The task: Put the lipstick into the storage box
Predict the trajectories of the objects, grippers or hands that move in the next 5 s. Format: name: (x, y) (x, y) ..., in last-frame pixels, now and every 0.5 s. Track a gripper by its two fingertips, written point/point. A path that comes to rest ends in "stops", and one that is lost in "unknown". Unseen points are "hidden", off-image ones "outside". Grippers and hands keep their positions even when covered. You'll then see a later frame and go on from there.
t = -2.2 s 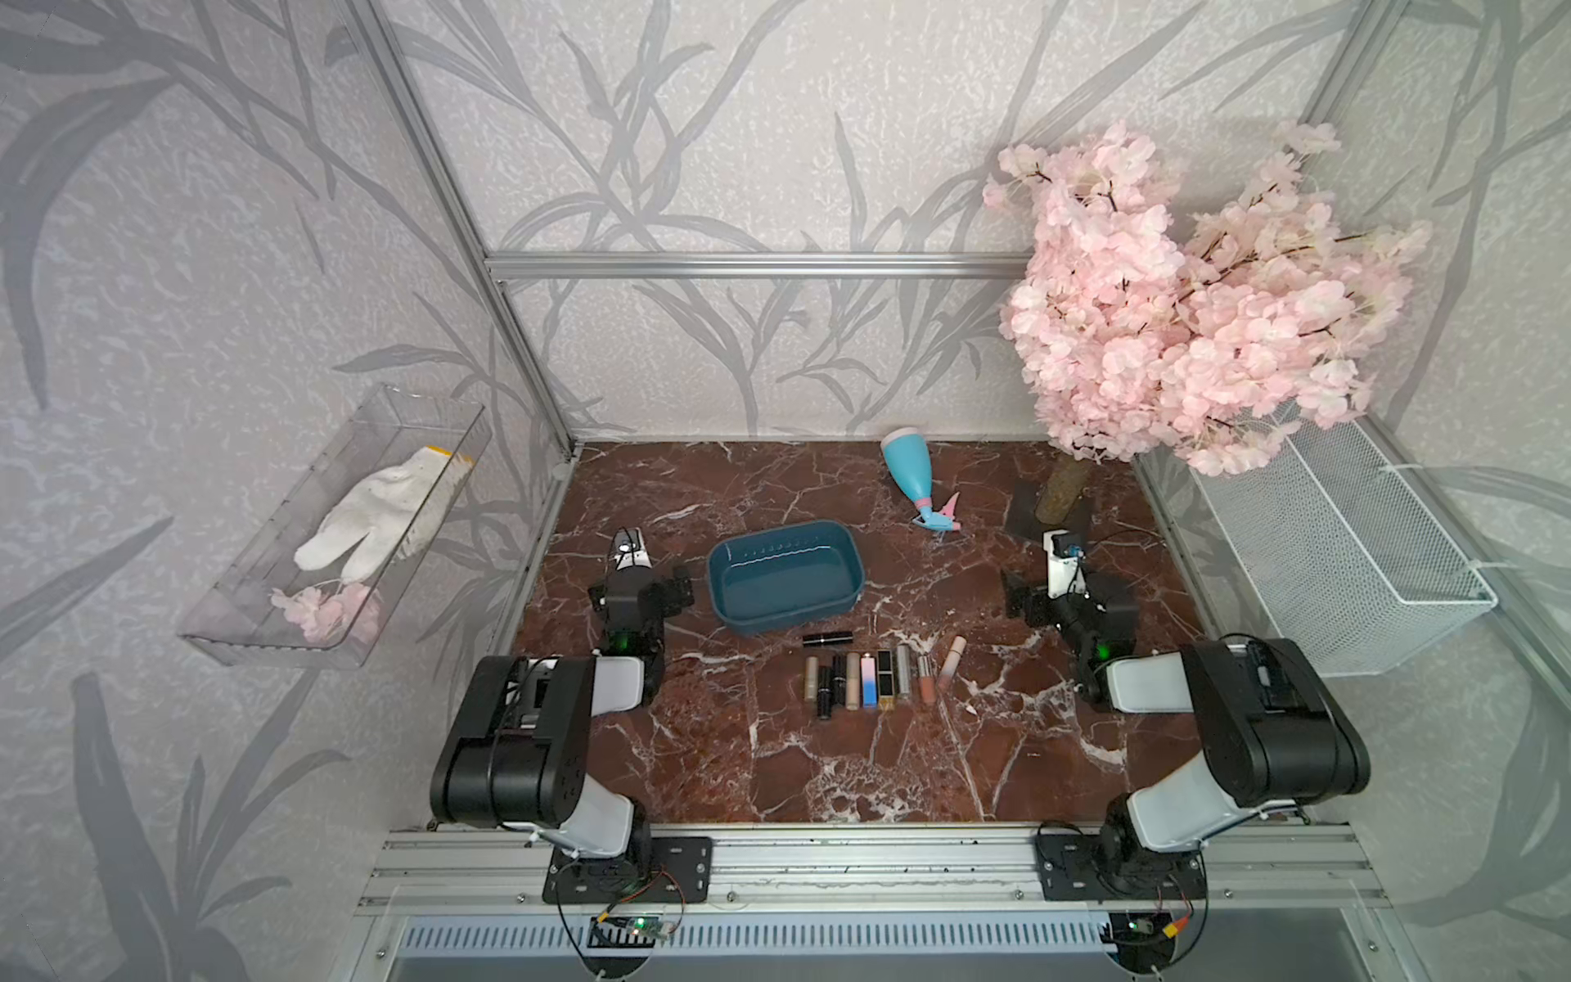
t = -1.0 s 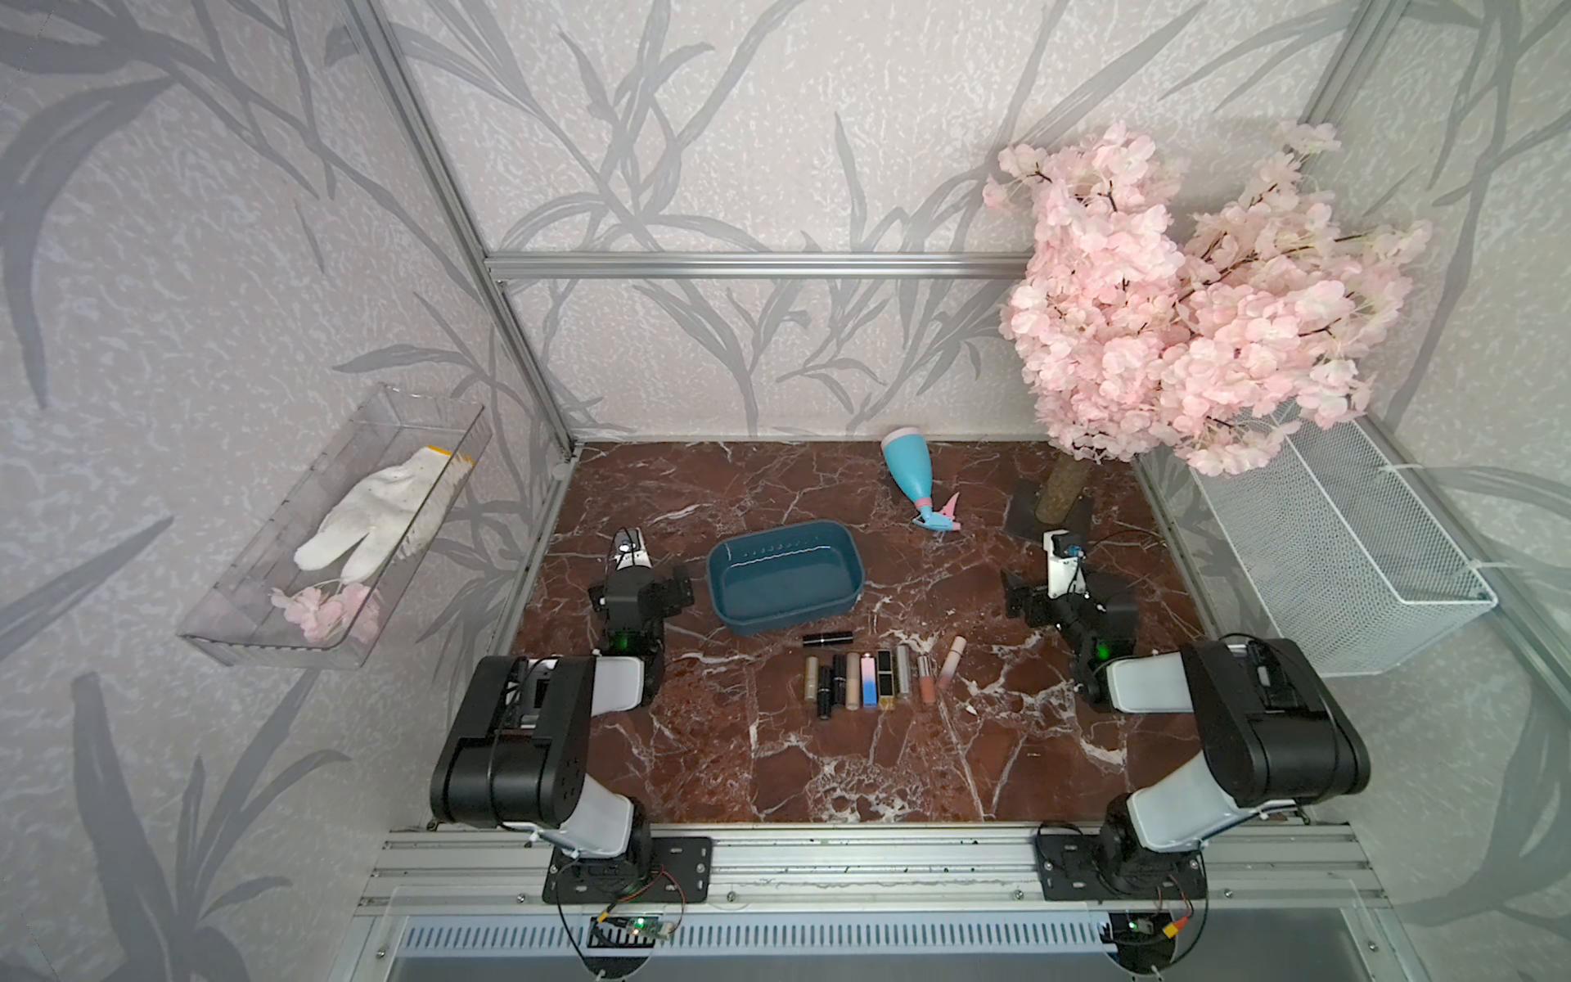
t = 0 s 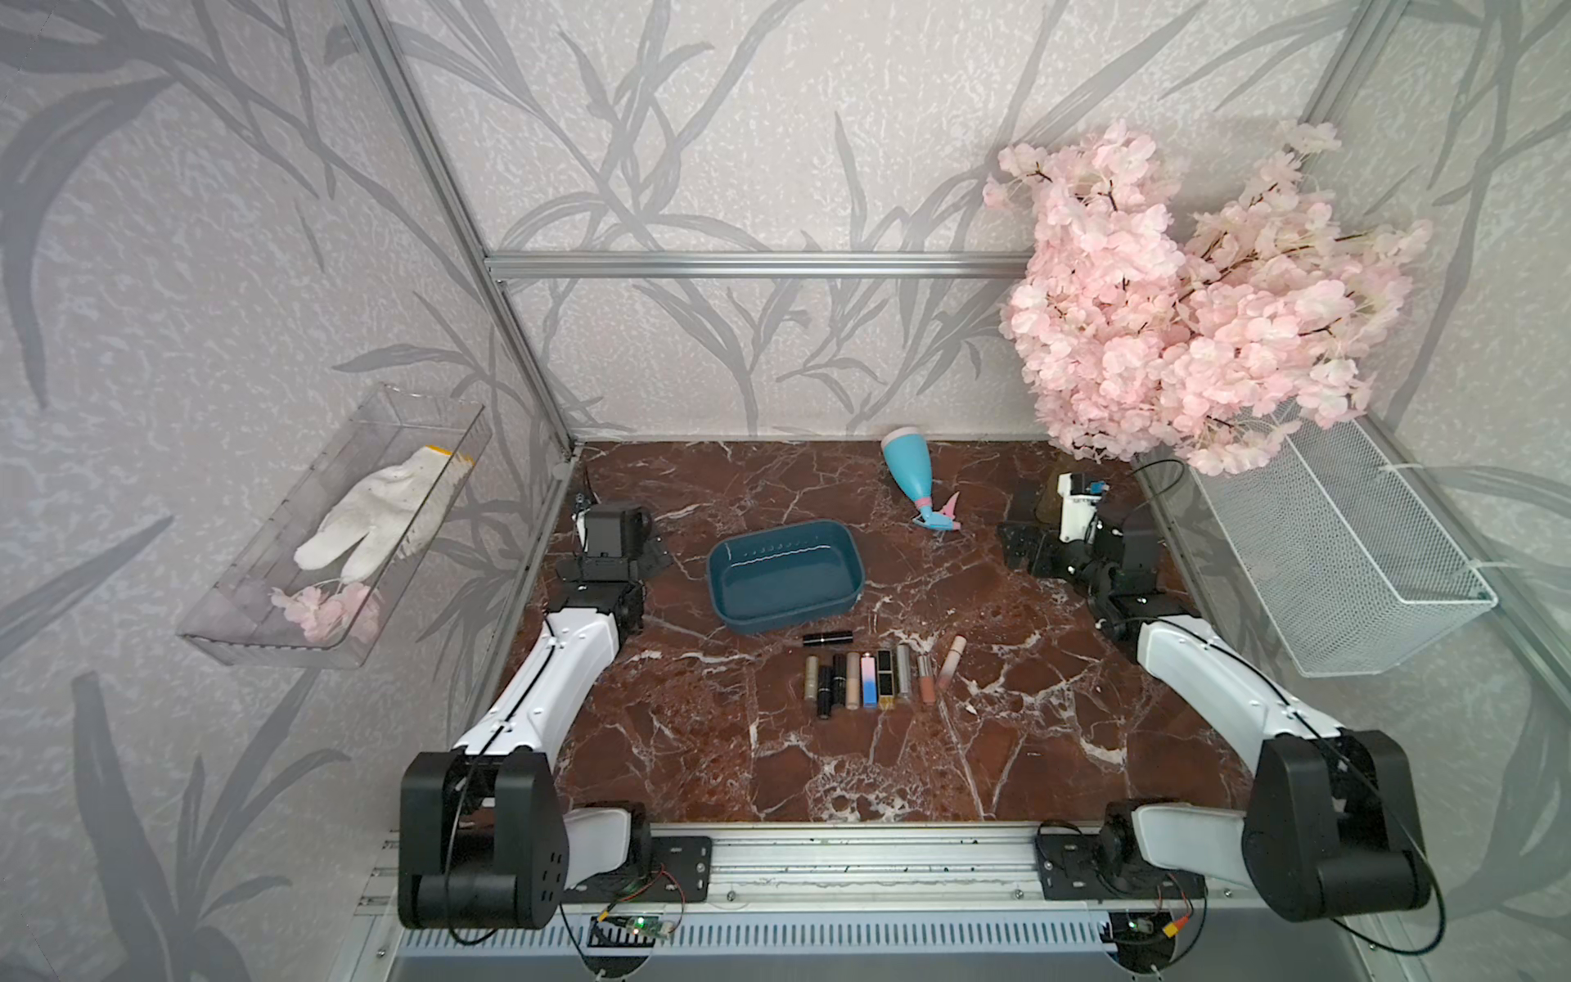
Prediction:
teal storage box: (785, 574) (785, 574) (785, 574) (785, 574) (813, 582) (840, 589) (858, 592) stops
robot's left gripper: (580, 567)/(642, 537) (621, 595)/(678, 562) (654, 607)/(706, 571) (680, 600)/(728, 565) (718, 586)/(767, 558) (746, 583)/(796, 560) (751, 585)/(802, 562) (741, 539)/(794, 518) (736, 593)/(794, 573) (736, 630)/(796, 617) (738, 642)/(797, 629)
robot's right gripper: (999, 527)/(1051, 530) (895, 554)/(942, 545) (850, 572)/(901, 554) (838, 579)/(887, 559) (868, 594)/(918, 575) (920, 605)/(974, 591) (928, 616)/(985, 606) (908, 550)/(963, 549) (943, 574)/(1004, 577) (988, 659)/(1048, 672) (976, 666)/(1028, 680)

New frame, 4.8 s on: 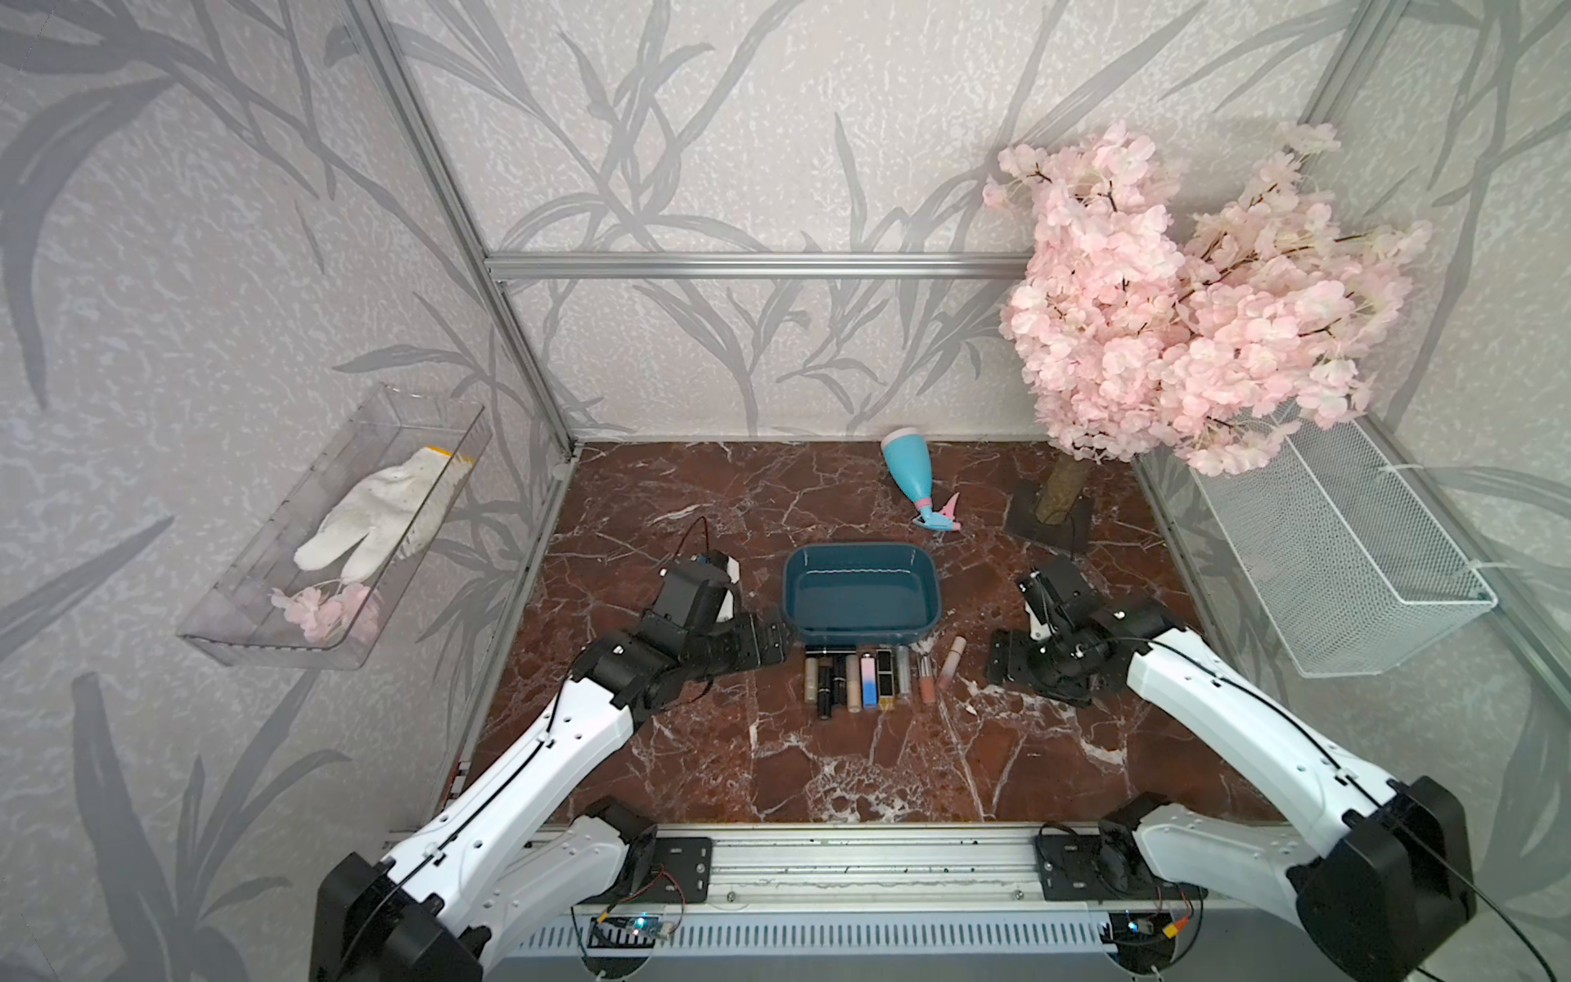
pale pink lipstick: (952, 658) (952, 658) hidden hidden hidden (963, 656) (964, 600) (932, 582) (905, 593) stops
robot's left gripper: (737, 644)/(796, 631) (736, 643)/(795, 630) (739, 636)/(799, 626) (740, 631)/(800, 624) (741, 632)/(801, 625) (741, 630)/(801, 621) (750, 607)/(808, 602) (778, 599)/(832, 610) (800, 613)/(847, 645) (820, 626)/(861, 668) (832, 629)/(871, 672)
robot's right gripper: (986, 673)/(1043, 689) (953, 670)/(999, 680) (943, 664)/(980, 672) (946, 663)/(974, 669) (952, 664)/(968, 666) (962, 659)/(973, 660) (965, 593)/(977, 594) (925, 563)/(937, 563) (892, 588)/(903, 587) (900, 596)/(911, 596) (905, 596)/(916, 595)

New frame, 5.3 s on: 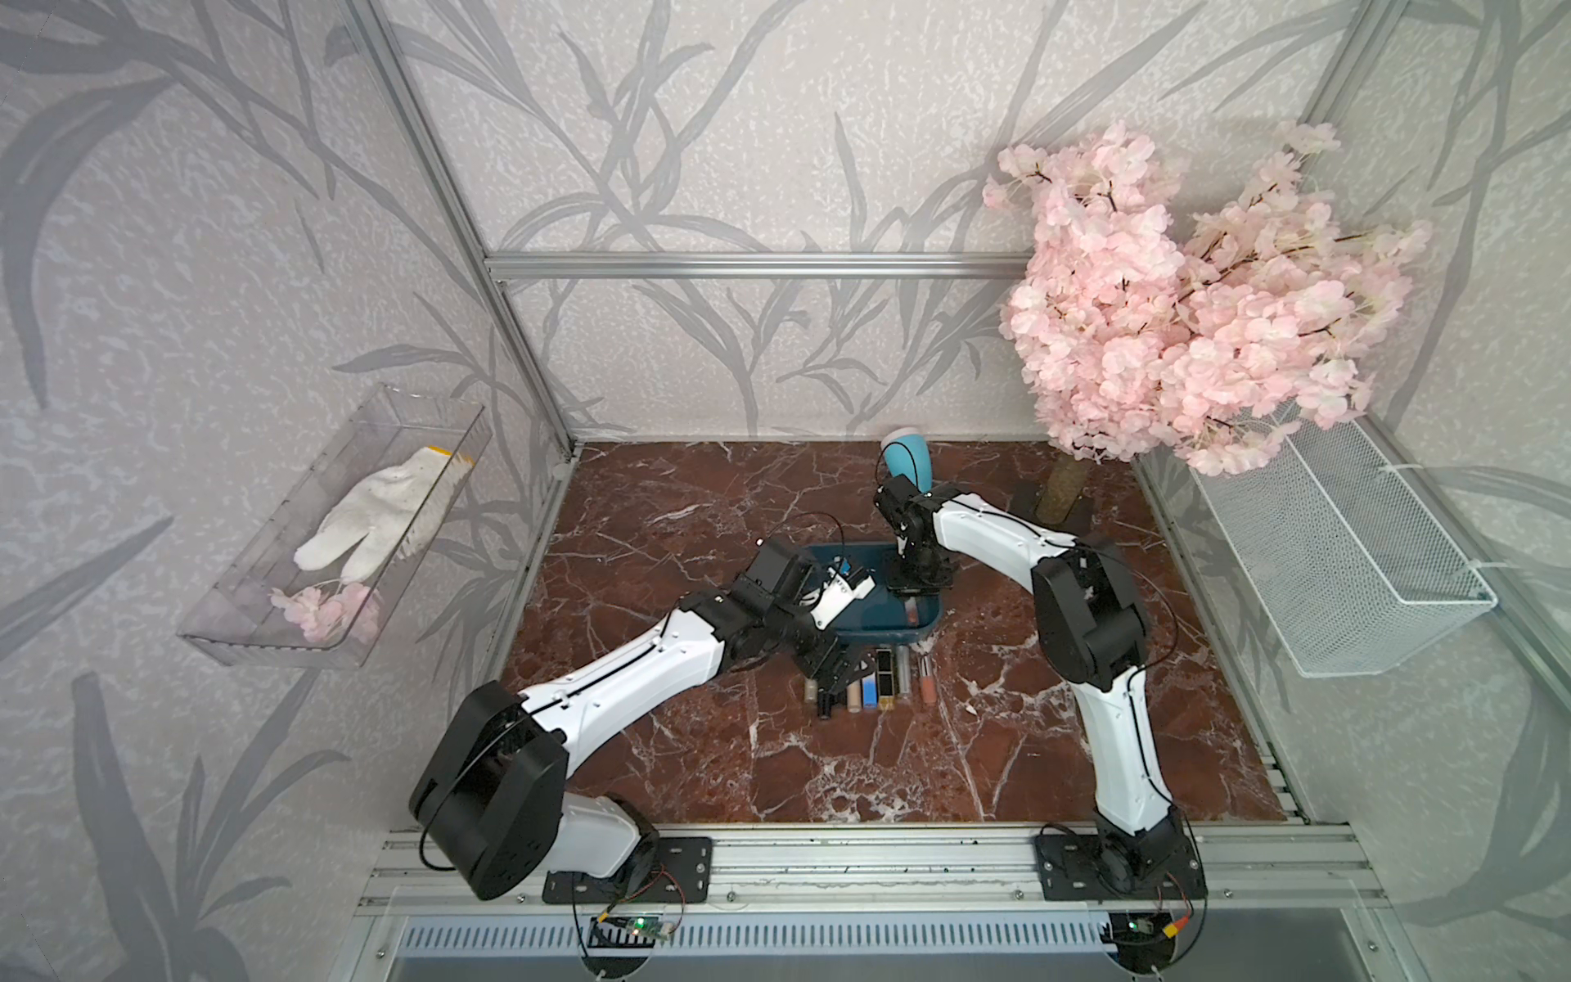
coral lipstick: (925, 680) (925, 680) (925, 680) (925, 680) (925, 680) (925, 680) (925, 680) (925, 680) (925, 680) (940, 675) (962, 622)
robot's left gripper: (835, 626)/(873, 669) (835, 624)/(873, 668) (832, 622)/(871, 667) (829, 623)/(868, 669) (828, 633)/(865, 685) (828, 687)/(861, 746) (825, 683)/(860, 742) (824, 682)/(859, 741) (824, 681)/(859, 741) (827, 680)/(861, 740) (853, 635)/(888, 698)
robot's right gripper: (904, 598)/(914, 598) (899, 596)/(915, 596) (891, 595)/(918, 595) (891, 574)/(920, 573) (924, 551)/(957, 551) (936, 665)/(975, 663) (914, 678)/(944, 675) (915, 684)/(942, 680) (919, 686)/(936, 684) (935, 681)/(949, 679) (966, 634)/(982, 634)

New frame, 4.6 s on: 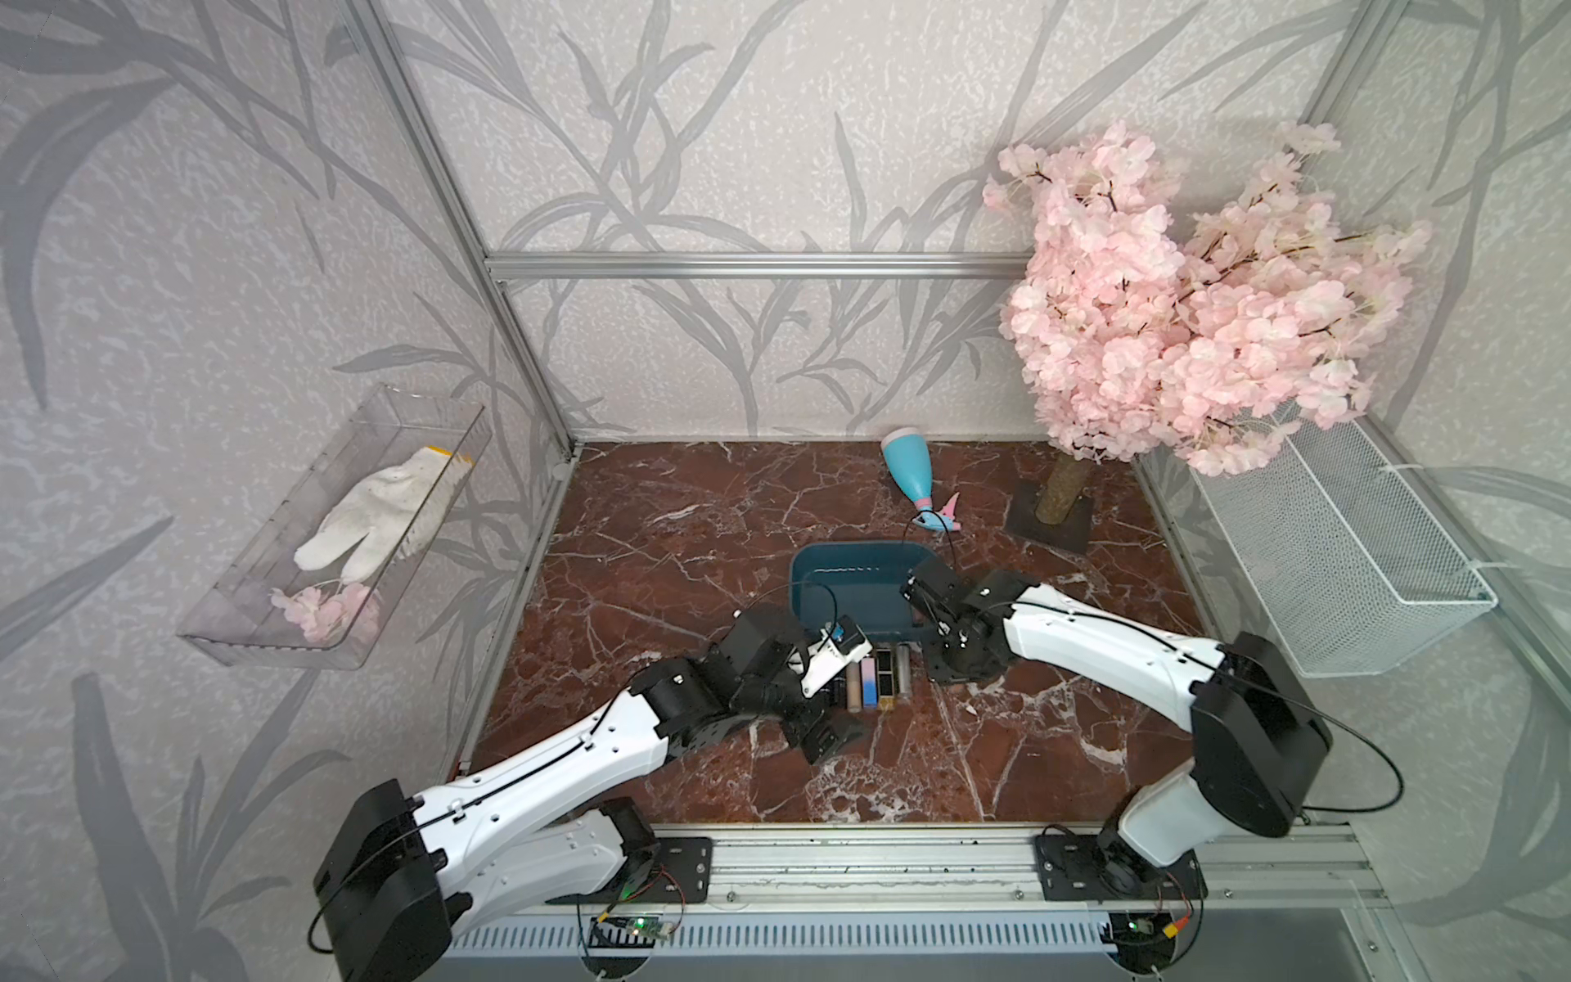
coral lipstick: (945, 673) (968, 603) (913, 589) (889, 589) (898, 587) stops
robot's left gripper: (833, 672)/(867, 732) (856, 625)/(891, 689) (835, 608)/(876, 667) (808, 613)/(851, 658) (813, 628)/(854, 672) (825, 638)/(862, 686) stops
robot's right gripper: (944, 672)/(960, 670) (956, 605)/(972, 605) (892, 588)/(906, 587) (878, 590)/(892, 589) (888, 585)/(902, 585) (896, 591)/(909, 590) (895, 593)/(908, 593) (891, 594)/(913, 593) (891, 582)/(916, 582) (892, 562)/(919, 563) (895, 560)/(925, 561)

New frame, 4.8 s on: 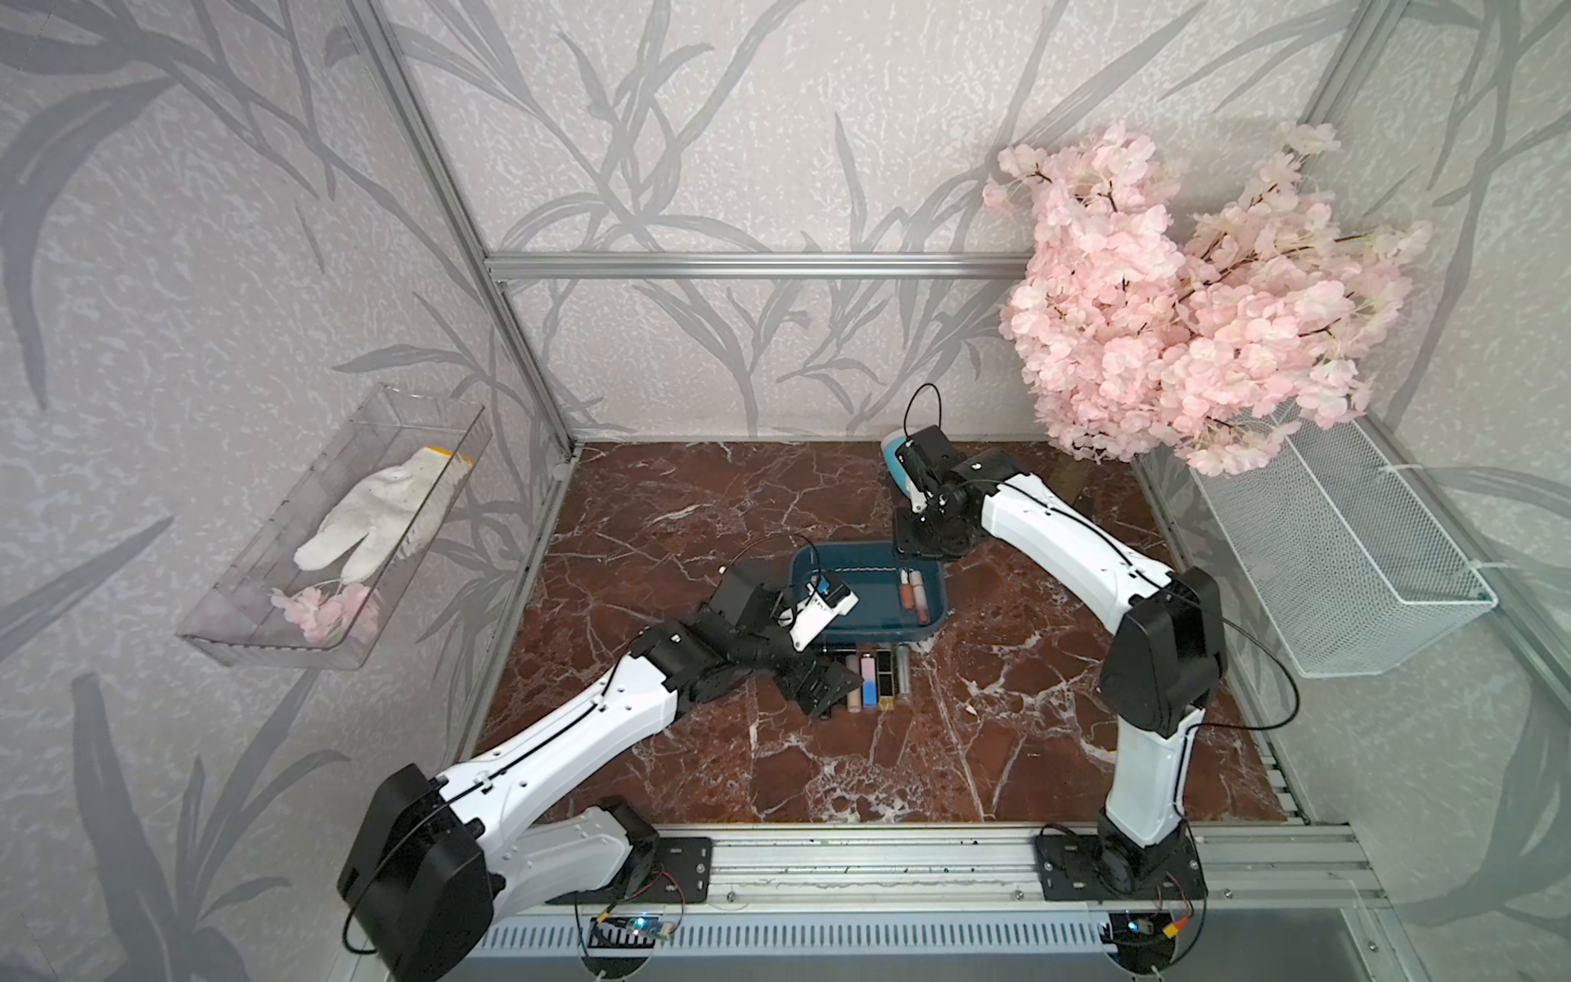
robot's left gripper: (823, 630)/(860, 682) (822, 653)/(855, 707) (826, 683)/(855, 743) (821, 693)/(852, 757) (815, 687)/(847, 751) (813, 688)/(845, 752) (811, 690)/(844, 754) (813, 691)/(845, 754) (819, 682)/(853, 744) (828, 670)/(862, 731) (830, 643)/(868, 705)
robot's right gripper: (895, 553)/(924, 554) (900, 580)/(932, 581) (910, 617)/(942, 616) (910, 692)/(943, 684) (902, 684)/(931, 679) (899, 683)/(927, 678) (892, 679)/(918, 674) (898, 676)/(912, 673) (908, 678)/(923, 675) (927, 674)/(942, 671) (931, 637)/(947, 636)

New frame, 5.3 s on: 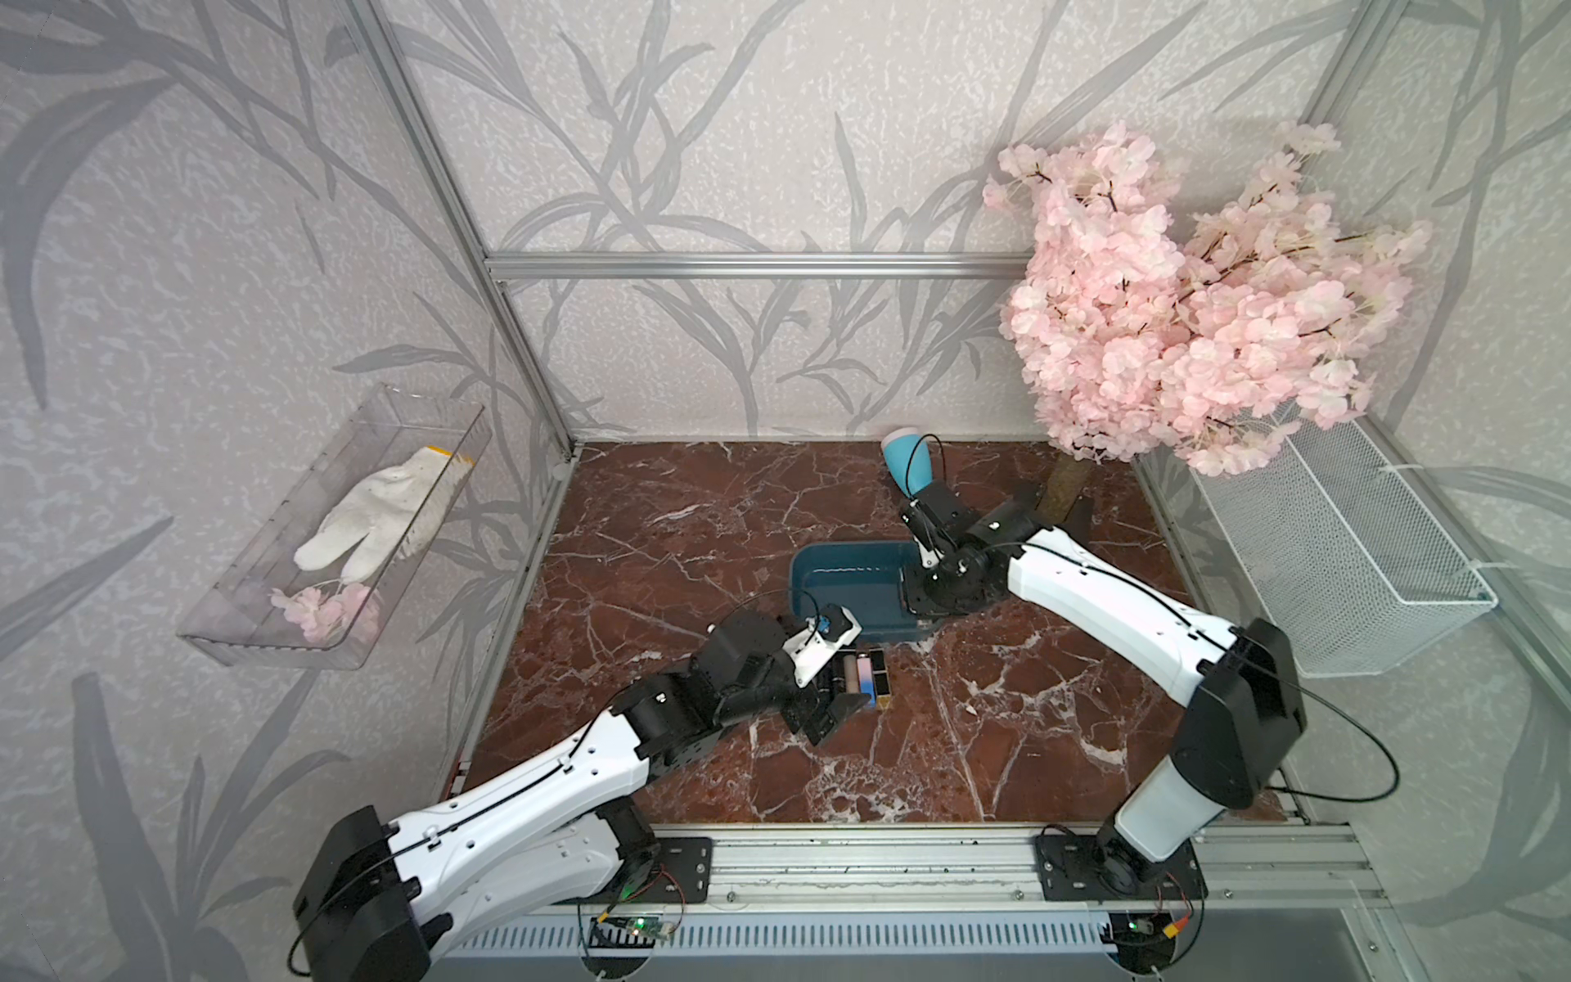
robot's left gripper: (827, 638)/(867, 698) (824, 630)/(866, 687) (818, 629)/(861, 680) (826, 631)/(866, 679) (831, 635)/(870, 681) (828, 635)/(867, 682) (824, 630)/(864, 679) (810, 624)/(852, 674) (783, 657)/(829, 700) (751, 673)/(807, 693) (744, 674)/(802, 693)
robot's right gripper: (913, 609)/(928, 609) (886, 593)/(900, 591) (879, 585)/(892, 584) (883, 589)/(897, 587) (883, 590)/(897, 589) (884, 599)/(902, 597) (883, 593)/(906, 591) (891, 575)/(914, 574) (886, 664)/(913, 658) (878, 690)/(905, 683) (867, 691)/(893, 682)

